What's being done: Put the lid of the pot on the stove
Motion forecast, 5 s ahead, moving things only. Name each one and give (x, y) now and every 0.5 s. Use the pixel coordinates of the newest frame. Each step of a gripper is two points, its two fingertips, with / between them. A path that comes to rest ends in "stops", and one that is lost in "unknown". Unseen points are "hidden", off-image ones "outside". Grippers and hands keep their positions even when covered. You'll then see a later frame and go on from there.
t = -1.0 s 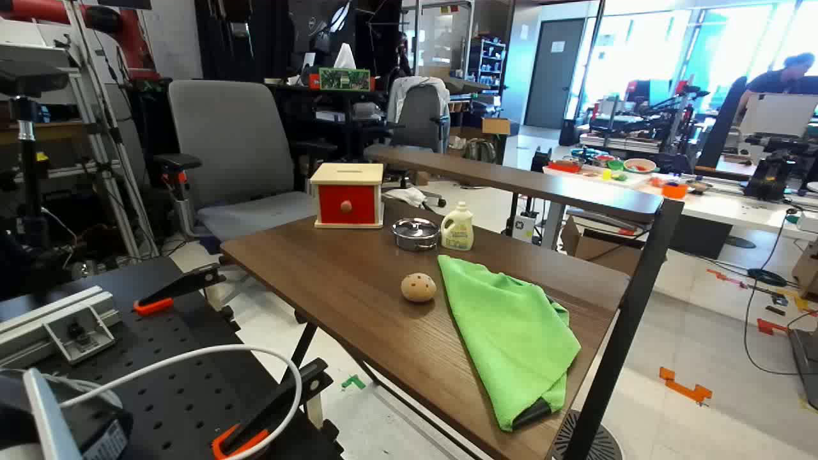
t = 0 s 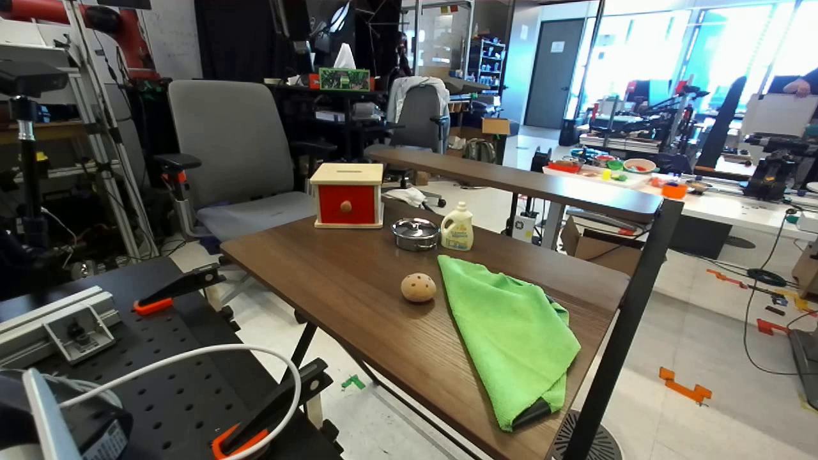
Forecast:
gripper: (303, 72)/(295, 66) (377, 149)/(369, 139) (403, 193)/(398, 181) (412, 201)/(411, 185) (409, 211)/(408, 193) (409, 215)/(405, 197) (409, 227)/(403, 209) (417, 230)/(411, 216) (418, 232)/(412, 222) stops

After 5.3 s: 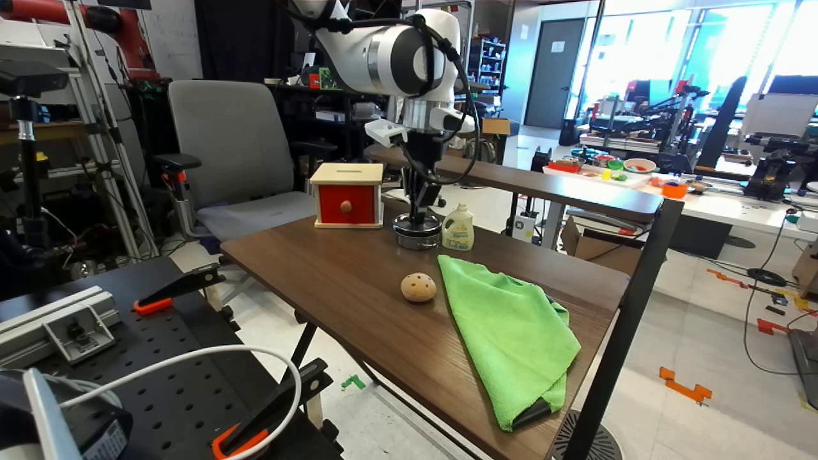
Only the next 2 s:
silver pot lid: (418, 222) (407, 196) (373, 206) (363, 233) (353, 261)
gripper: (419, 223)/(416, 220) (413, 194)/(408, 192) (377, 206)/(373, 204) (351, 259)/(348, 254) (348, 277)/(346, 270)

